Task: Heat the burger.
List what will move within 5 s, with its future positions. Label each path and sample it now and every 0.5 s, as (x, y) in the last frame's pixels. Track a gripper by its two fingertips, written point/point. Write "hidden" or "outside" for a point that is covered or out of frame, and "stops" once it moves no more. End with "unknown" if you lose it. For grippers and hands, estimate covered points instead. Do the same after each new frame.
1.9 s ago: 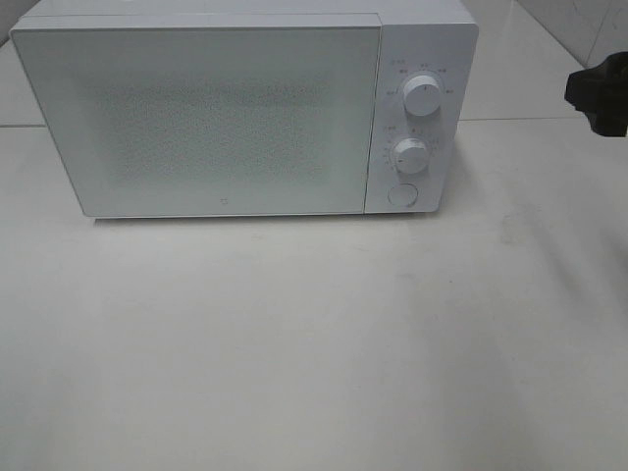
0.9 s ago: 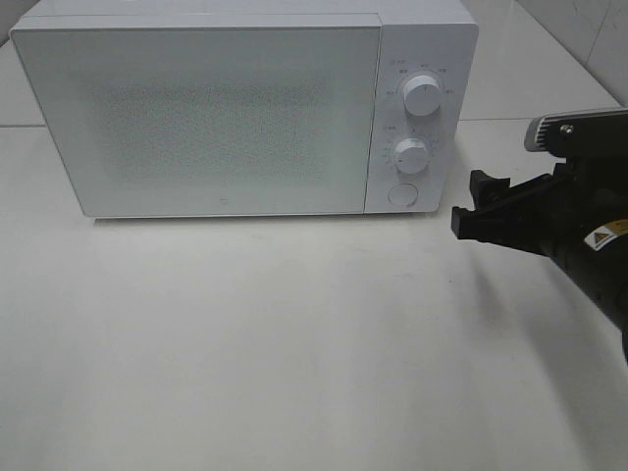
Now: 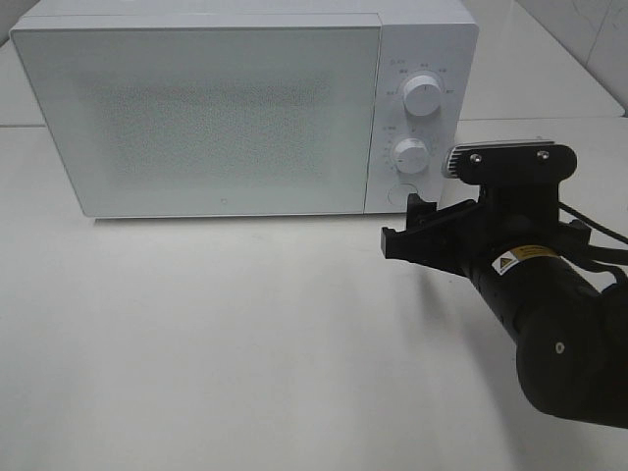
white microwave door: (210, 123) (210, 123) (210, 123) (210, 123) (210, 123) (210, 123) (210, 123) (196, 142) (179, 166) (162, 189) (132, 206)
right gripper: (408, 202)/(414, 197) (415, 202)/(419, 198) (420, 215)/(423, 210) (426, 228)/(426, 221) (420, 215)/(420, 208) (408, 203)/(408, 197) (401, 198)/(401, 192) stops

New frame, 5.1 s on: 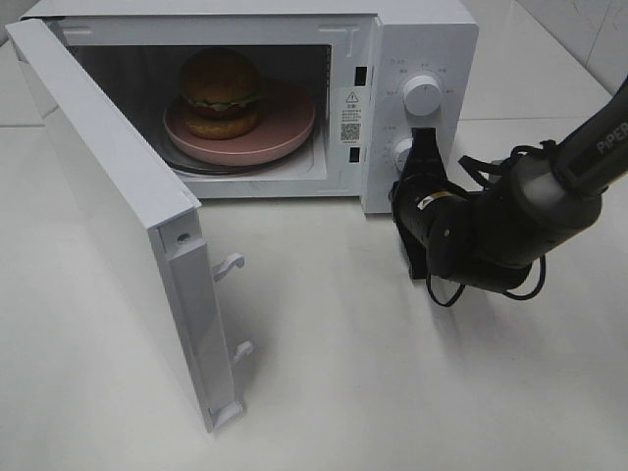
right gripper: (398, 195)/(398, 189) (405, 205)/(405, 198) (409, 216)/(413, 210) (412, 227)/(420, 222) (416, 237)/(428, 234) (419, 237)/(450, 225) (413, 233)/(458, 215) (372, 217)/(410, 199) (322, 203)/(353, 182) (275, 194)/(300, 165) (254, 187)/(277, 153)

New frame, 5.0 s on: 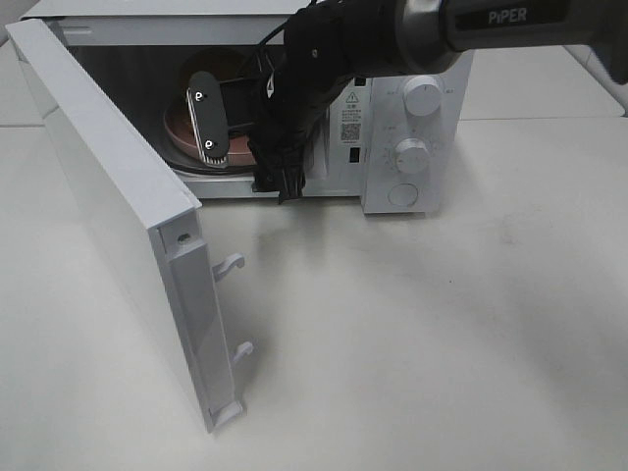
pink plate: (239, 123) (239, 123) (239, 123) (241, 125) (237, 127) (226, 140) (226, 141) (233, 146) (254, 157) (290, 176) (328, 199)
burger with lettuce: (221, 94) (221, 94) (221, 94) (223, 95) (217, 98) (201, 114) (202, 112) (208, 115) (225, 127) (257, 146) (292, 166)
right gripper: (254, 187)/(277, 153) (245, 184)/(261, 147) (251, 183)/(259, 146) (249, 169)/(252, 154) (247, 169)/(249, 158) (251, 181)/(253, 170) (259, 180)/(261, 169) (273, 184)/(275, 173) (300, 199)/(302, 188) (341, 226)/(339, 214) (382, 259)/(378, 245)

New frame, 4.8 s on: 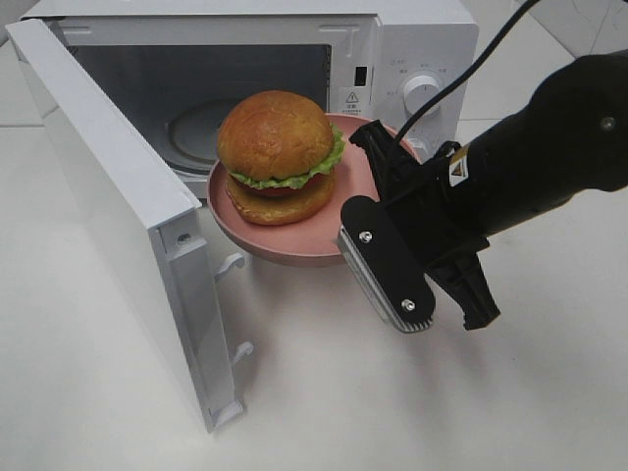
pink plate: (314, 189) (349, 215) (391, 248) (453, 267) (527, 276) (611, 258) hidden hidden hidden hidden hidden
burger with lettuce: (279, 157) (313, 179) (352, 208) (414, 221) (490, 224) (597, 204) hidden hidden hidden hidden hidden
right gripper: (367, 242)/(364, 230) (406, 285)/(401, 270) (457, 337)/(446, 319) (516, 366)/(504, 346) (582, 380)/(571, 358) outside outside outside outside (626, 378)/(626, 358) (623, 392)/(626, 373)

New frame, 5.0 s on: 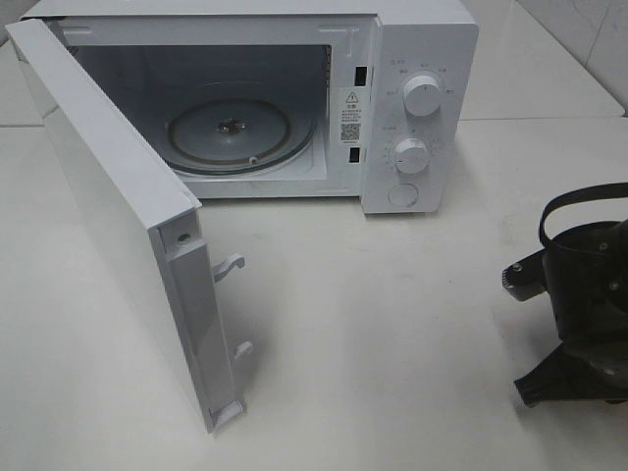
right gripper: (623, 392)/(626, 373) (584, 389)/(623, 361) (559, 369)/(613, 348) (589, 367)/(626, 339) outside outside outside outside outside outside outside

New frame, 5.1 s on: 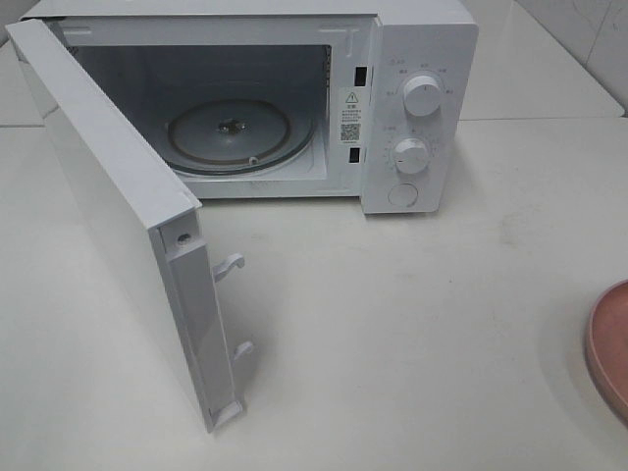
white microwave door: (126, 209) (126, 209) (126, 209) (126, 209) (126, 209) (126, 209) (133, 205) (189, 169) (196, 154) (203, 139) (209, 128)
left gripper: outside outside outside outside outside outside (78, 162)/(82, 172) (169, 162)/(173, 172) (211, 138)/(216, 146) (254, 114)/(259, 121) (287, 94)/(293, 100)

